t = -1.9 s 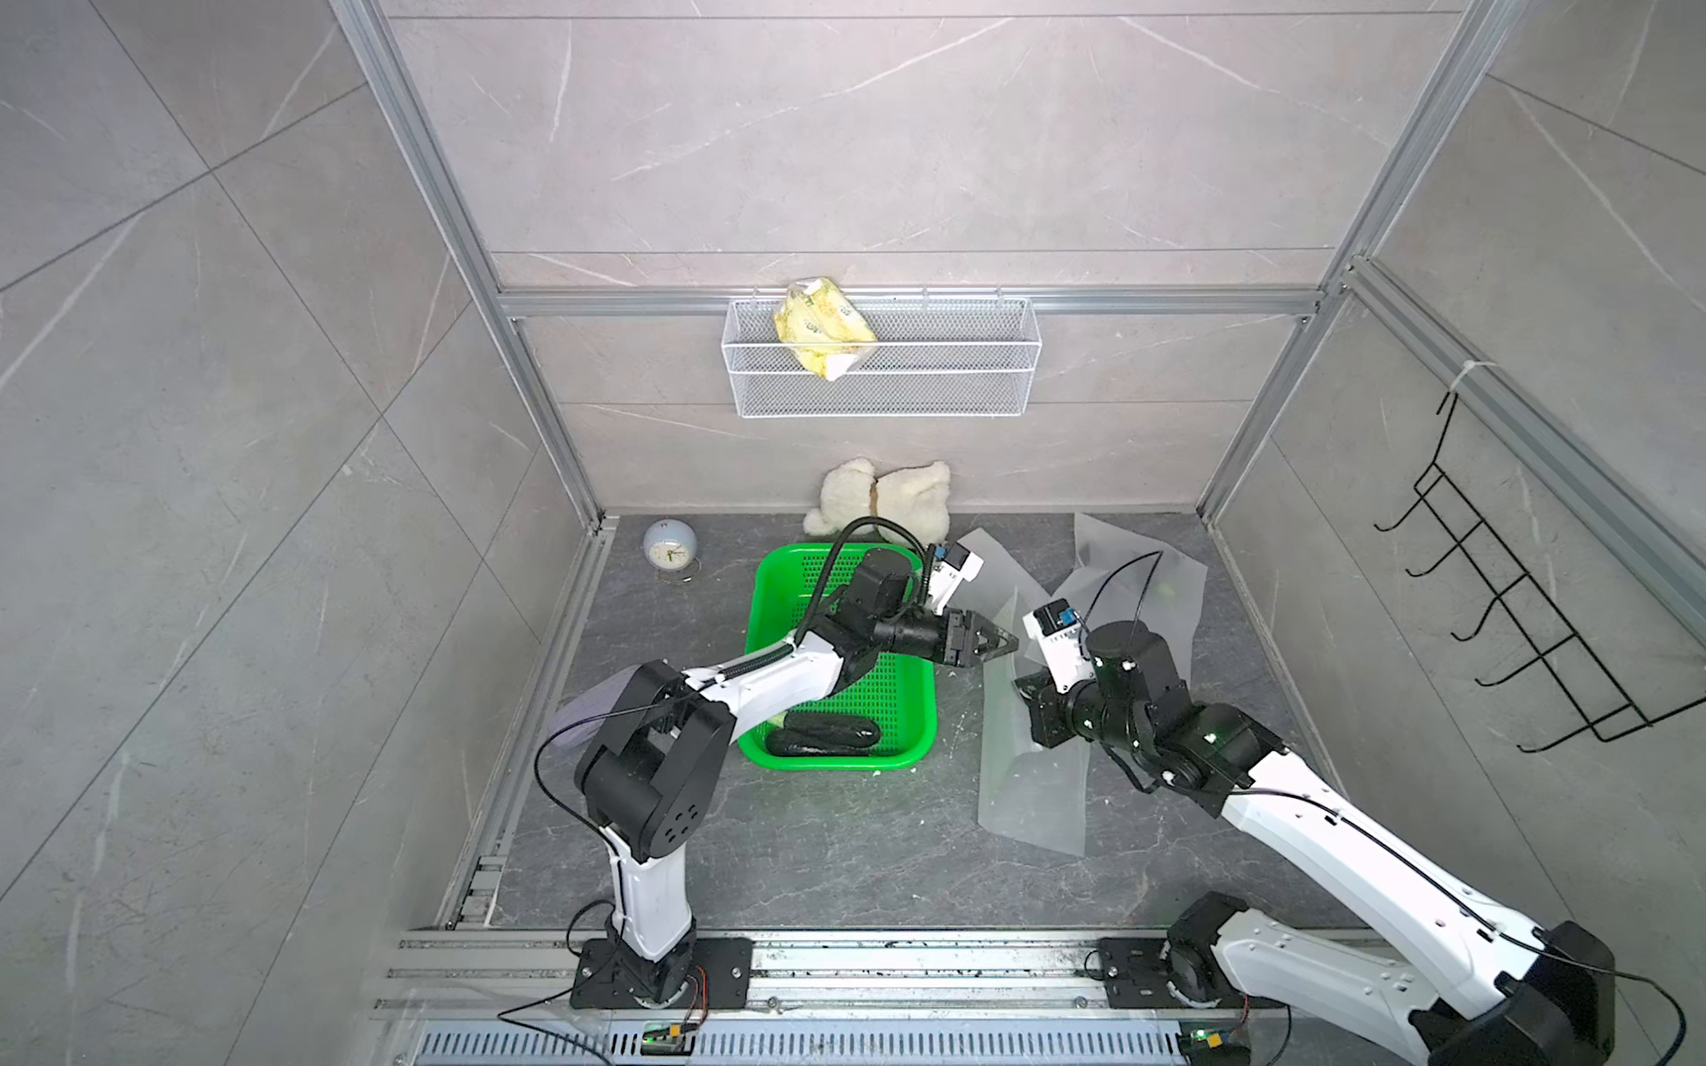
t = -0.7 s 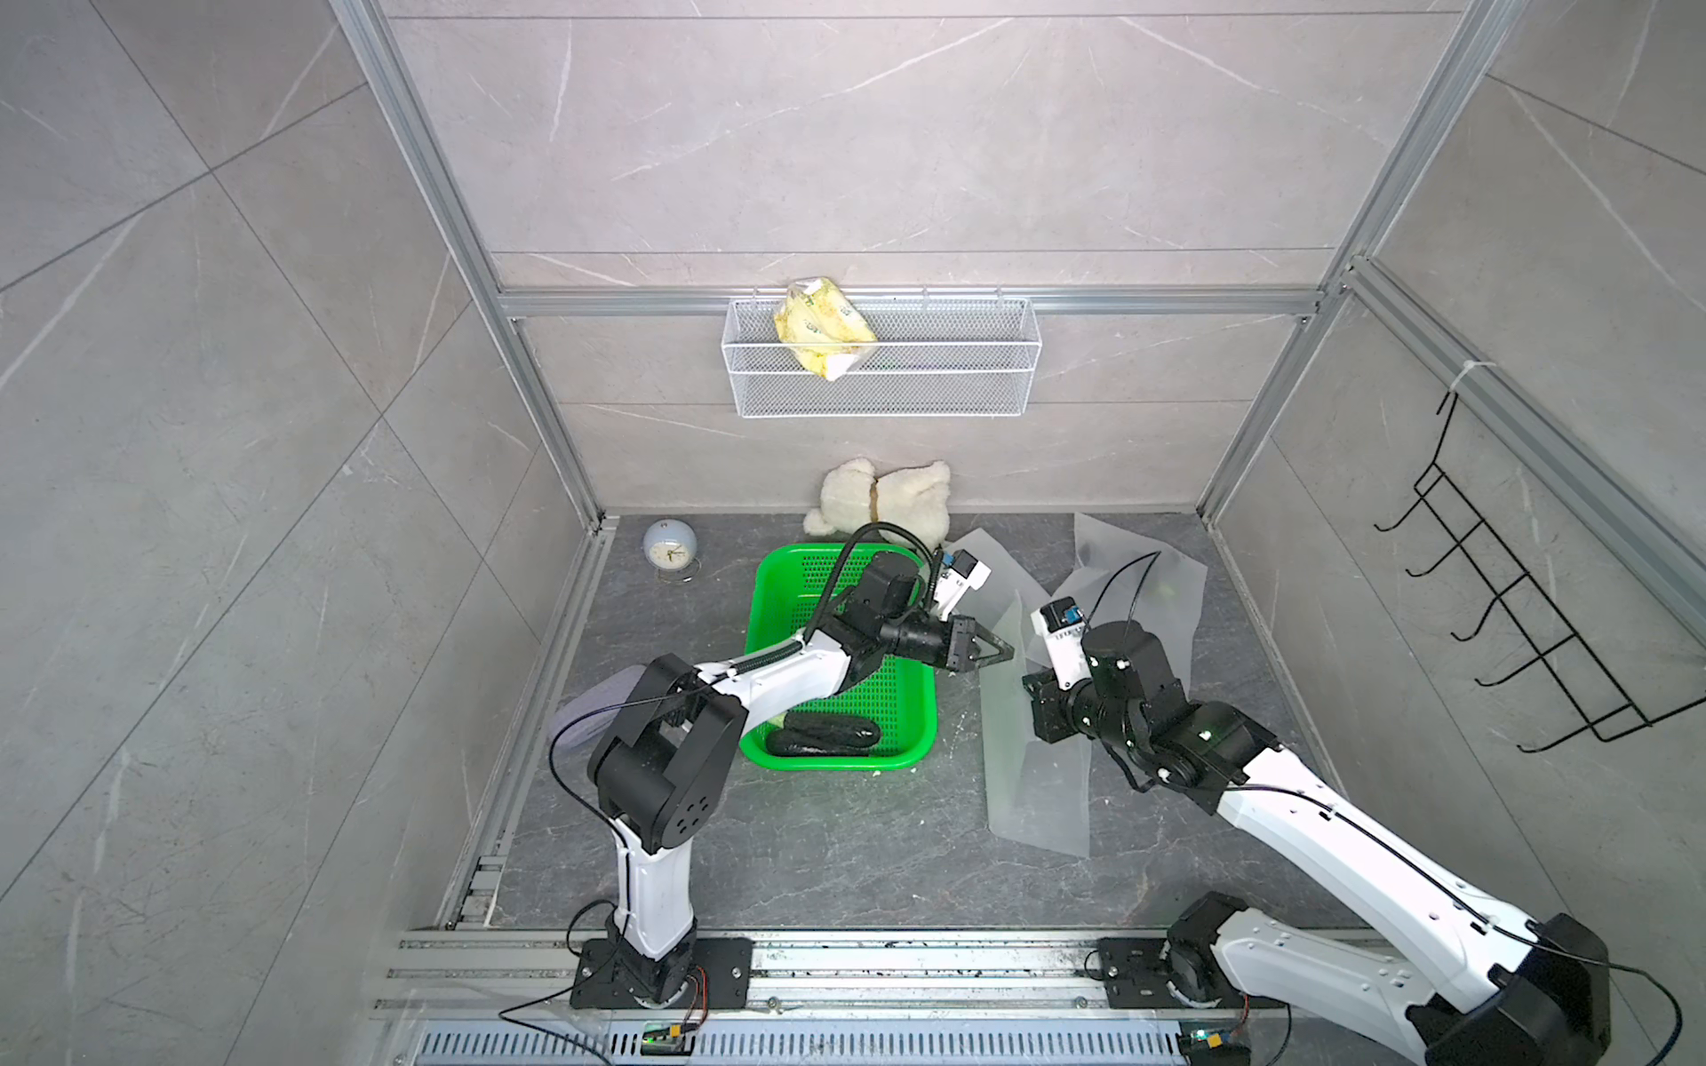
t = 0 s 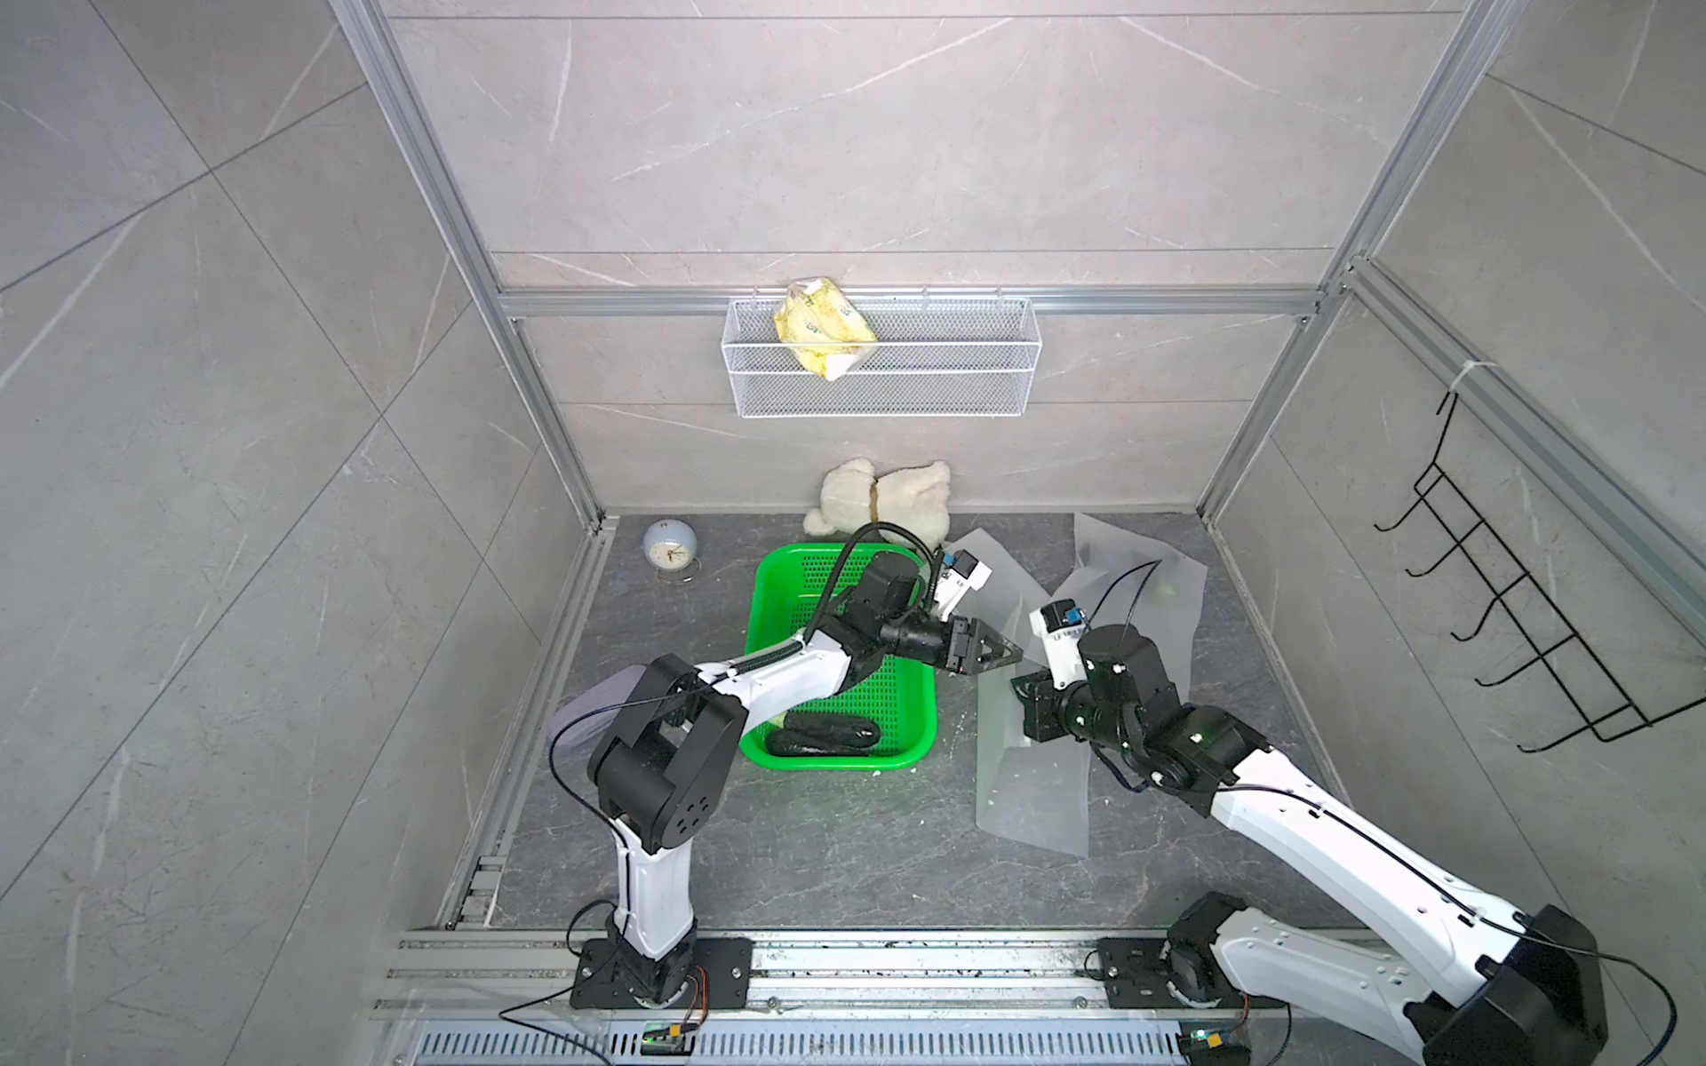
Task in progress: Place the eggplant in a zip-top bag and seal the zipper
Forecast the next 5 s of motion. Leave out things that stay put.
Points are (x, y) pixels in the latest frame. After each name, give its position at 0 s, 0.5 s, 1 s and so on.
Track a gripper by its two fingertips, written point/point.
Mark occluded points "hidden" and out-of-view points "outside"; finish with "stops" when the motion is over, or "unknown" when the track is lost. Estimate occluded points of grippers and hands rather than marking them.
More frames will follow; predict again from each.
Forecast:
translucent zip-top bag: (1034, 752) (1032, 752) (1033, 741) (1036, 729) (1030, 723) (1026, 722) (1022, 715) (1016, 705) (1007, 672) (995, 658) (985, 695)
robot's left gripper: (1005, 655)/(1021, 658) (1004, 657)/(1020, 660) (1007, 663)/(1010, 664) (1005, 659)/(1006, 660) (999, 650)/(999, 651) (1009, 669)/(1009, 669) (993, 661)/(994, 661) (954, 650)/(954, 651) (948, 627)/(949, 627) (947, 603)/(948, 604) (953, 635)/(953, 636)
robot's right gripper: (1014, 683)/(1014, 683) (1005, 681)/(1005, 681) (1014, 684)/(1014, 684) (1041, 680)/(1041, 680) (1041, 668)/(1041, 668) (1002, 655)/(1024, 653) (1021, 654)/(1021, 654) (1034, 650)/(1034, 650) (1027, 594)/(1027, 594) (1039, 609)/(1039, 609) (1027, 638)/(1027, 638)

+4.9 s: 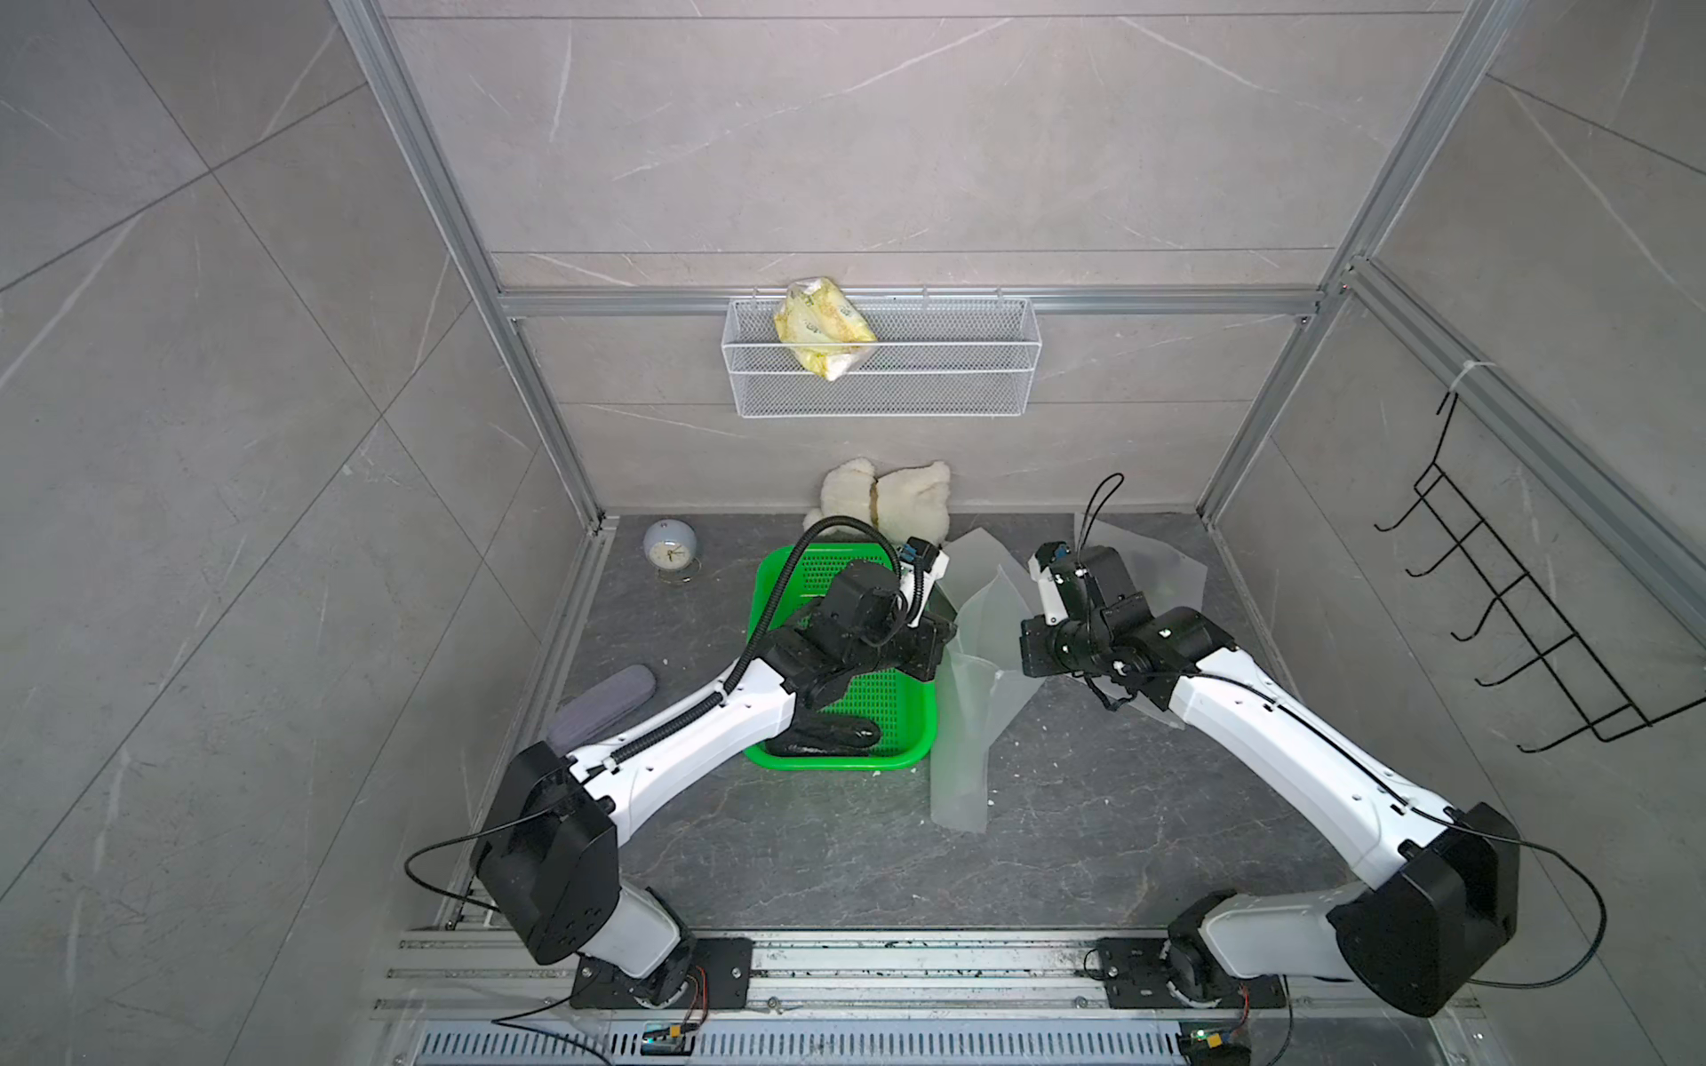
translucent zip-top bag: (984, 693) (989, 701) (988, 713) (986, 720) stops
dark purple eggplant: (829, 725) (829, 725) (829, 725) (829, 726) (829, 732) (832, 728) (838, 709) (840, 706) (840, 711) (841, 702) (845, 671)
robot's left gripper: (952, 629)/(953, 630) (939, 636)/(957, 643) (847, 645)/(881, 658) (828, 686)/(859, 709) (822, 704)/(850, 727) (824, 696)/(855, 719) (809, 696)/(841, 722) (838, 689)/(853, 725) (849, 698)/(856, 731) (862, 704)/(867, 725) (854, 658)/(864, 677)
robot's right gripper: (1030, 639)/(1030, 639) (1018, 642)/(1018, 642) (1011, 649)/(1011, 649) (1009, 663)/(1009, 663) stops

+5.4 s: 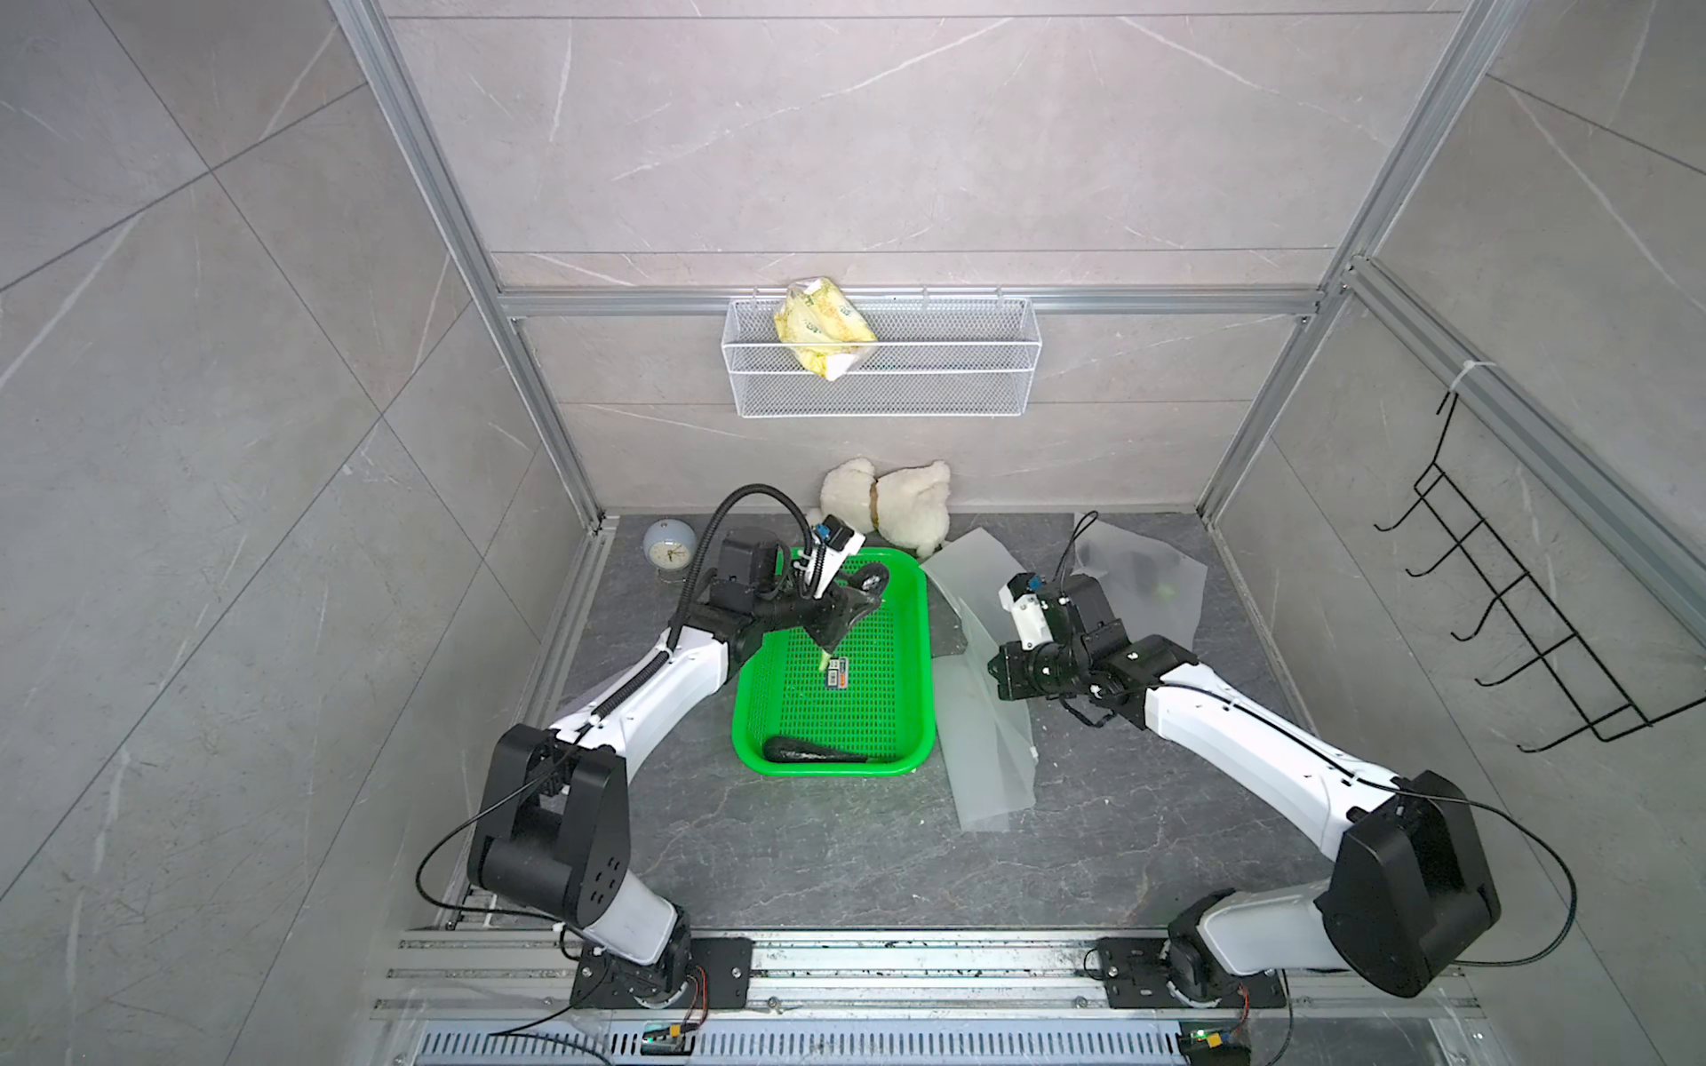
translucent zip-top bag: (984, 728) (978, 720) (979, 720) (981, 719) (981, 711) (983, 697) (993, 683) (998, 672) (1000, 674) stops
dark purple eggplant: (853, 610) (946, 560) (972, 569) (982, 598) (971, 621) (972, 623) (982, 635) (987, 629) (989, 632) (990, 642) (992, 649)
robot's left gripper: (862, 587)/(878, 604) (946, 531)/(967, 546) (978, 537)/(998, 550) (989, 569)/(1009, 584) (973, 603)/(995, 618) (967, 594)/(1005, 621) (962, 577)/(1004, 607) (879, 580)/(926, 613) (820, 635)/(860, 668) (812, 680)/(830, 722) (808, 718)/(815, 760)
robot's right gripper: (991, 668)/(991, 668) (979, 665)/(979, 665) (979, 665)/(979, 665) (986, 663)/(986, 663) (994, 645)/(994, 645) (999, 636)/(999, 636) (1007, 621)/(1007, 621) (1015, 606)/(1015, 606) (1019, 609)/(1019, 609) (1022, 622)/(1022, 622) (1022, 627)/(1022, 627)

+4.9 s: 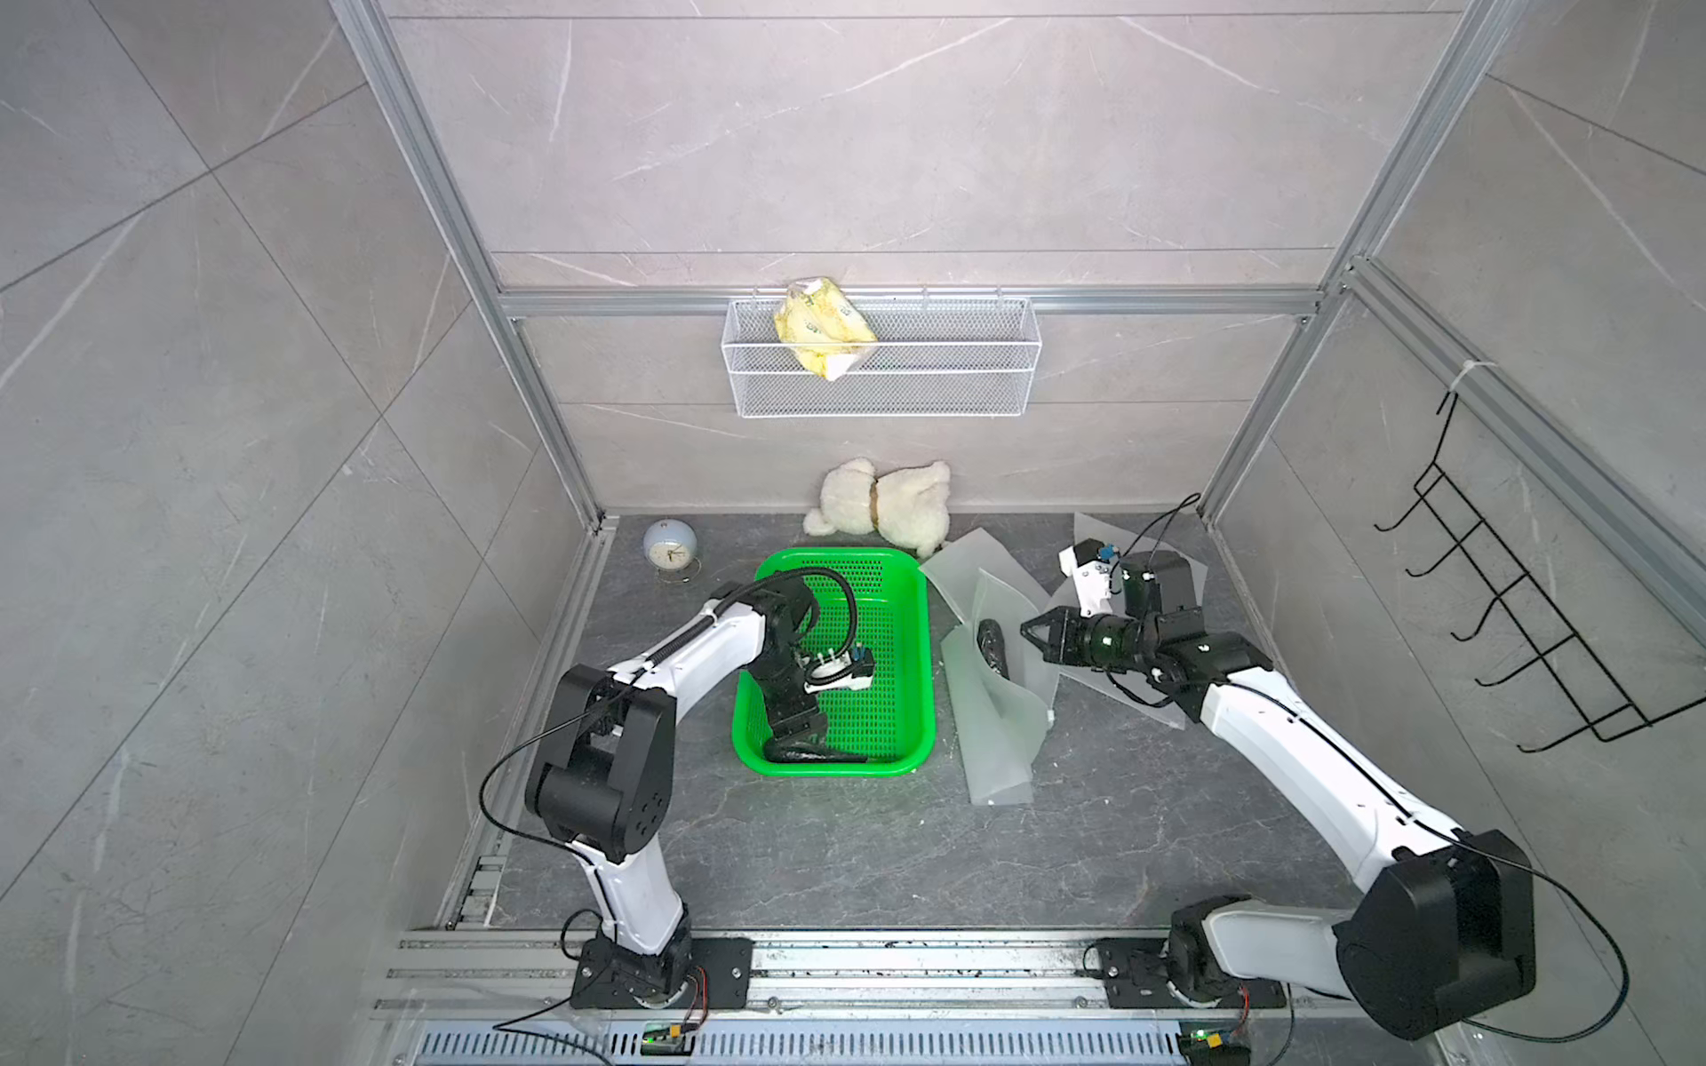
dark purple eggplant: (813, 752) (818, 749) (818, 711) (819, 703) (826, 687) (856, 602) (911, 548) (981, 577) (989, 602) (996, 607) (1004, 612)
robot's left gripper: (809, 707)/(819, 749) (804, 728)/(810, 767) (816, 702)/(825, 733) (826, 701)/(833, 721) (831, 686)/(840, 705) (850, 586)/(864, 605) (925, 530)/(941, 548) (991, 562)/(1007, 578) (988, 585)/(1014, 611) (979, 589)/(1015, 624) (968, 562)/(1019, 601)

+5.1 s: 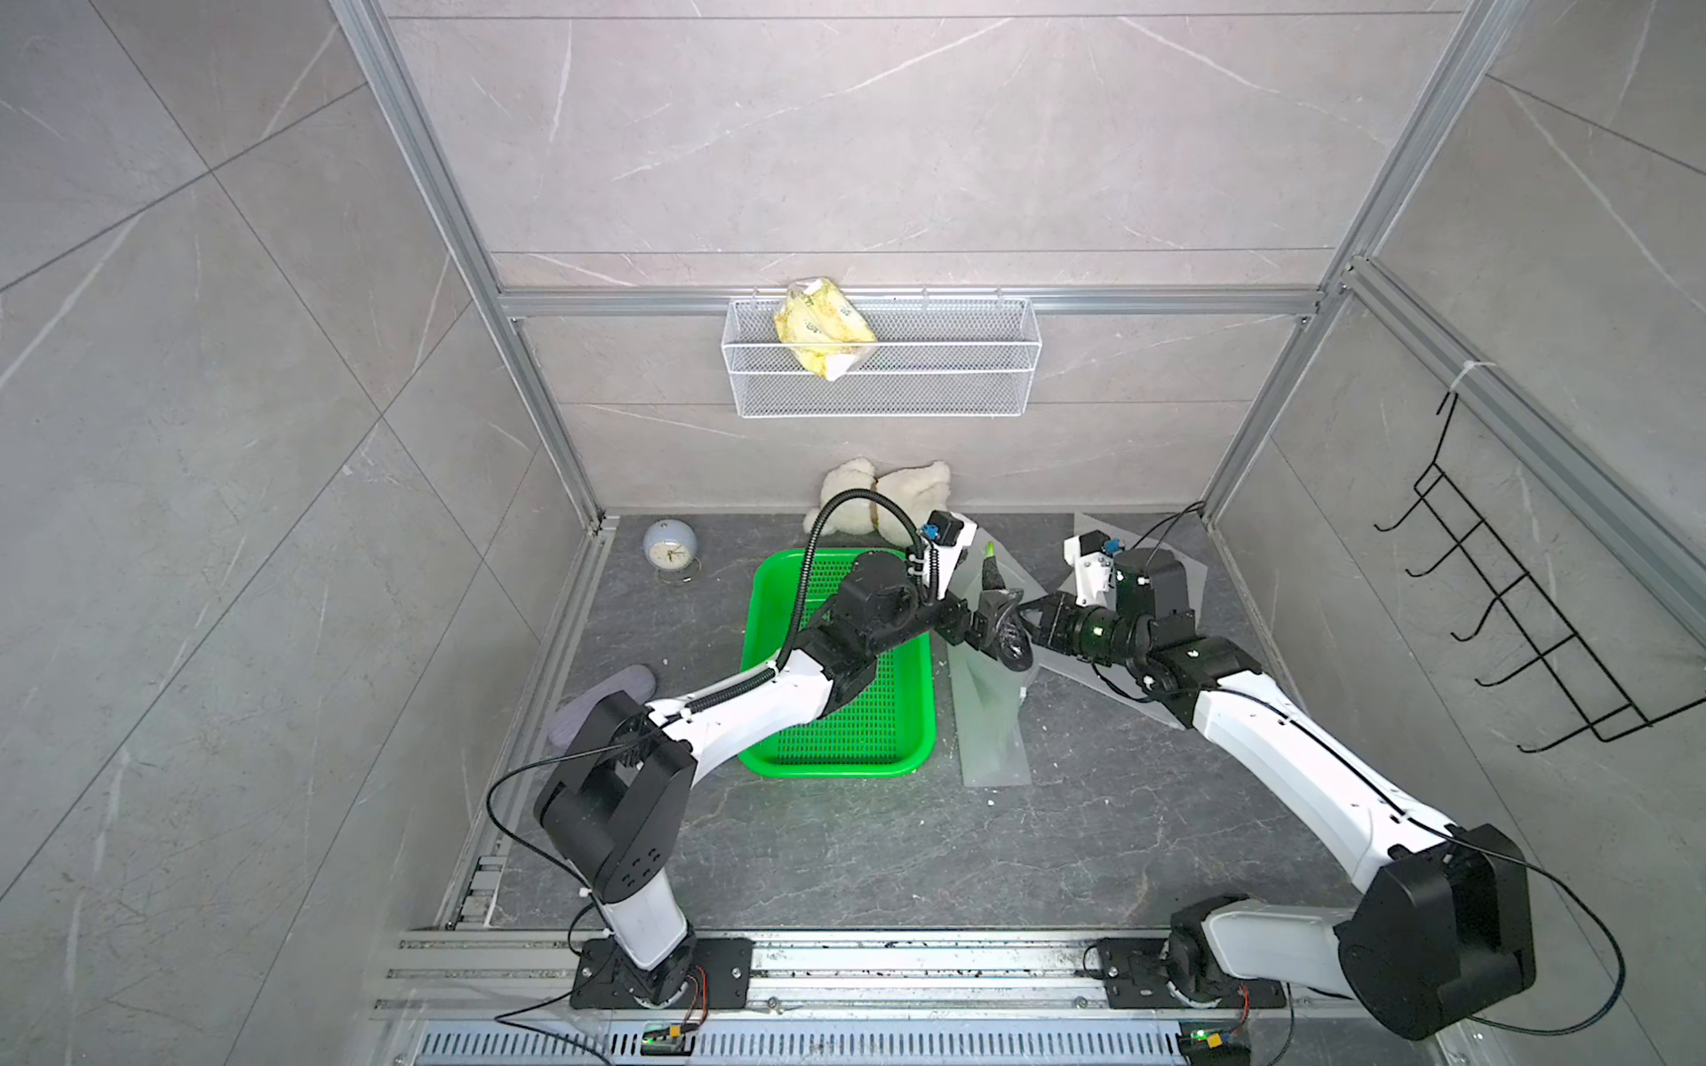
translucent zip-top bag: (994, 672) (996, 672) (999, 665) (1003, 660) (1010, 657) (1017, 653) (1018, 653) (1014, 654) (1006, 655) (981, 674) (968, 701)
robot's left gripper: (969, 557)/(1021, 594) (967, 564)/(1016, 599) (940, 564)/(989, 596) (954, 625)/(991, 661) (989, 660)/(1031, 699) (1013, 632)/(1063, 665) (1019, 669)/(1061, 700) (1021, 668)/(1036, 679) (1003, 667)/(1004, 668) (972, 652)/(973, 653) (968, 638)/(968, 639)
robot's right gripper: (1015, 611)/(1015, 611) (1015, 612)/(1015, 612) (1025, 597)/(1025, 597) (1033, 583)/(1033, 583) (1035, 577)/(1035, 577) (1036, 586)/(1036, 586) (1036, 580)/(1036, 580) (1033, 587)/(1033, 587) (1028, 590)/(1031, 593) (1023, 566)/(1038, 569) (989, 613)/(996, 601)

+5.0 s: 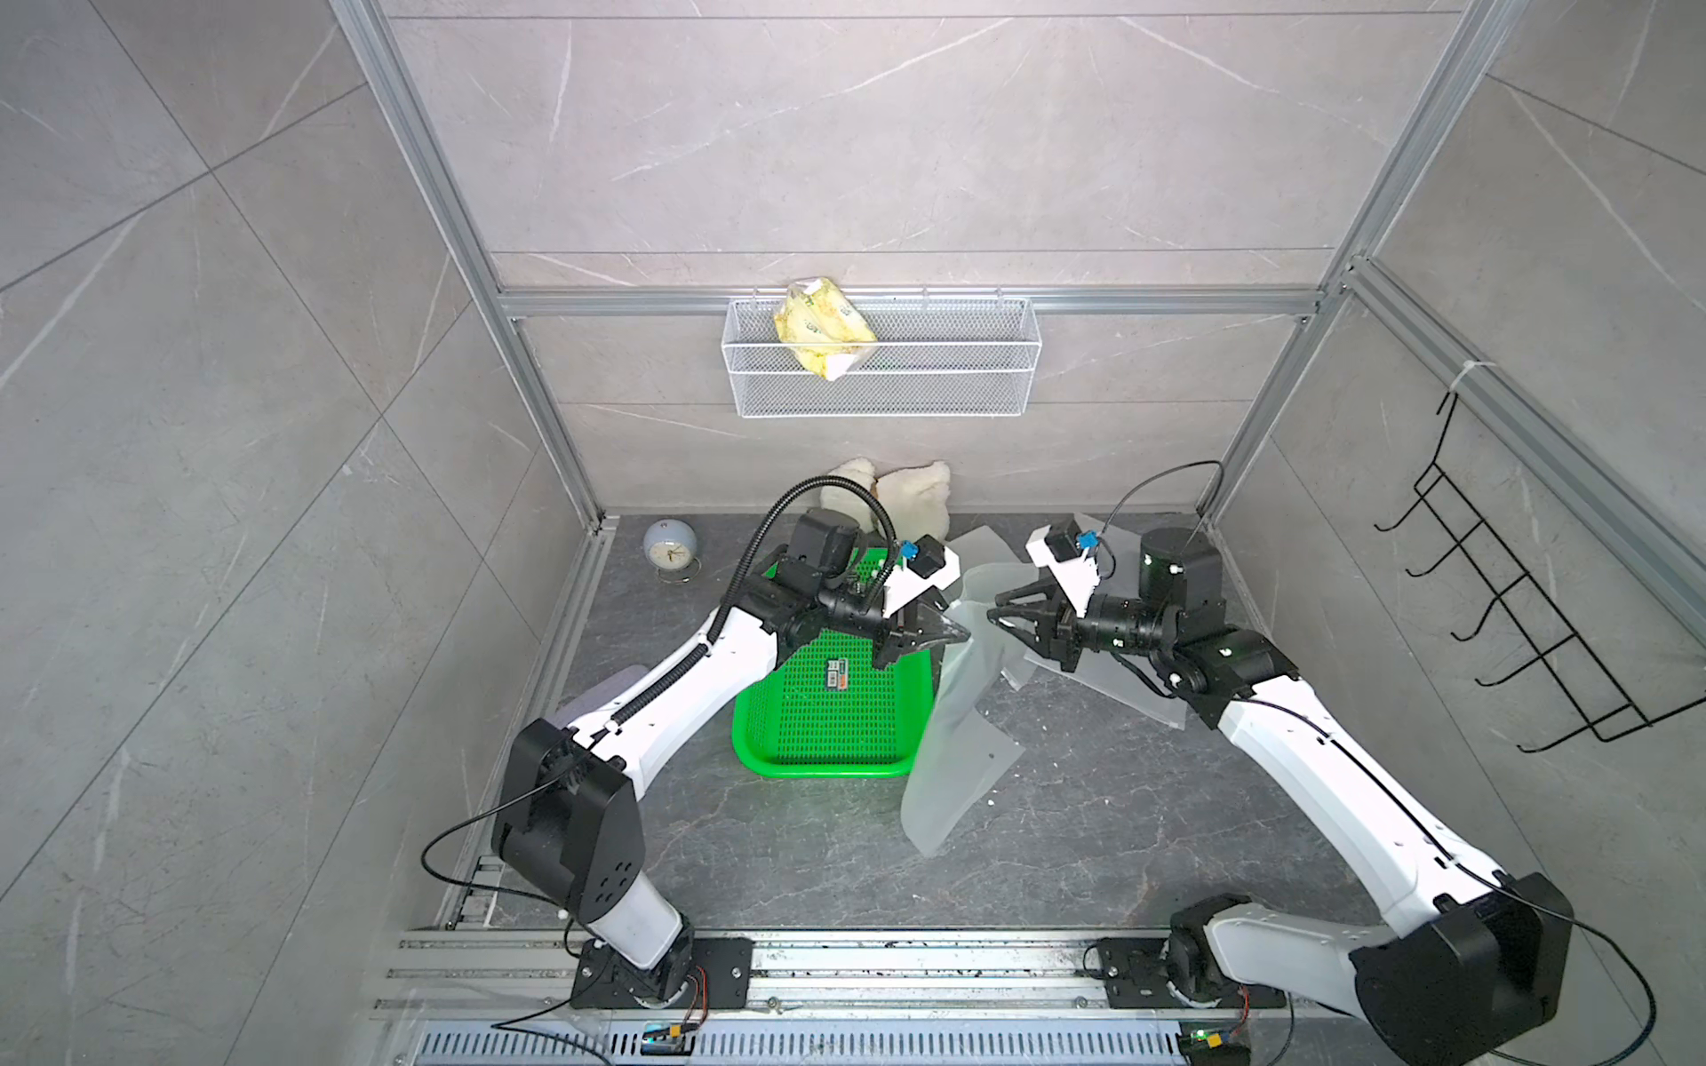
robot's left gripper: (968, 638)/(968, 639) (958, 666)/(958, 667) (962, 672)/(962, 673) (964, 672)/(964, 673) (963, 673)/(963, 674) (962, 674)/(962, 675) (962, 671)/(962, 672) (960, 662)/(960, 682) (964, 640)/(964, 660) (985, 643)/(984, 644) (988, 639)/(988, 640)
robot's right gripper: (989, 613)/(996, 600) (983, 648)/(983, 628) (973, 668)/(967, 602) (959, 655)/(955, 617) (951, 651)/(949, 615) (950, 643)/(950, 625) (952, 644)/(951, 641) (953, 641)/(953, 639) (960, 638)/(960, 636) (975, 633)/(976, 631) (989, 625)/(990, 622)

